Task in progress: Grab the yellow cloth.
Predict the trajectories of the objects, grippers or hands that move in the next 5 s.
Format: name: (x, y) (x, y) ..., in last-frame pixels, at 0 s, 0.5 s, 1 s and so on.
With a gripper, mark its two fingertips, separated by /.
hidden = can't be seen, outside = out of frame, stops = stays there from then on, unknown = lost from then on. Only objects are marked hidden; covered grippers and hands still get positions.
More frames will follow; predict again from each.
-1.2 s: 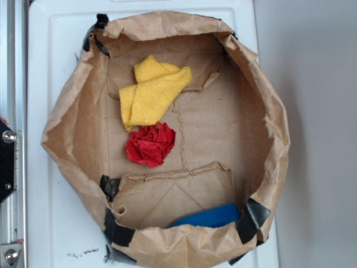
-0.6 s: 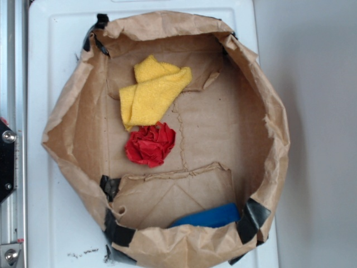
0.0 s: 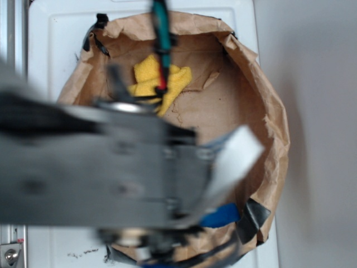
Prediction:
yellow cloth: (152, 92) (152, 92) (152, 92) (152, 92) (152, 92) (152, 92) (151, 92) (150, 92) (148, 92) (142, 94) (128, 102)
red crumpled paper: hidden hidden hidden hidden (150, 145) (150, 145) (150, 145) (150, 145) (141, 147) (127, 149) (119, 157)
black robot gripper: (120, 170)/(170, 156) (178, 165)/(231, 148) (184, 154)/(237, 137) (184, 152)/(237, 135) (190, 117)/(245, 98) (190, 94)/(245, 77) (160, 90)/(209, 73) (131, 90)/(173, 74) (135, 91)/(162, 80) (134, 94)/(148, 87) (120, 104)/(131, 97)

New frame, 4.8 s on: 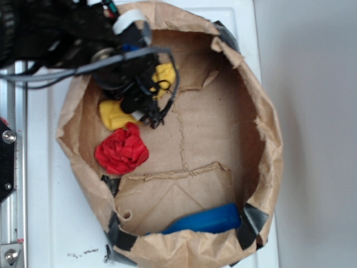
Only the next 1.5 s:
yellow cloth: (137, 95) (132, 119) (200, 172) (176, 150)
red crumpled paper: (122, 151) (117, 164) hidden hidden
black robot gripper: (130, 97)/(141, 90) (126, 120)/(137, 114) (205, 168)/(216, 160) (189, 146)/(201, 136)

